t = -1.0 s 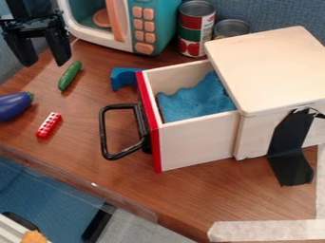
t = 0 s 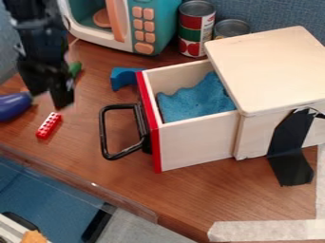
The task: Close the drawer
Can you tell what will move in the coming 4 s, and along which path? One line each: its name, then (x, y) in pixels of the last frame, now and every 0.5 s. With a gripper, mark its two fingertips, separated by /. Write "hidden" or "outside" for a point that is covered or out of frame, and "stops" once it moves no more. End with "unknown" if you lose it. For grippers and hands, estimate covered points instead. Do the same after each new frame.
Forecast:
wooden drawer with red front: (196, 113) (196, 113) (196, 113) (200, 112) (205, 111) (215, 109) (243, 103) (267, 98) (267, 98)
black robot gripper: (64, 107)/(37, 94) (70, 132)/(50, 112) (62, 147)/(53, 121) (78, 153)/(70, 126) (94, 159)/(86, 132) (112, 162)/(104, 135) (141, 151)/(130, 127) (166, 139)/(154, 118) (166, 137)/(152, 116)

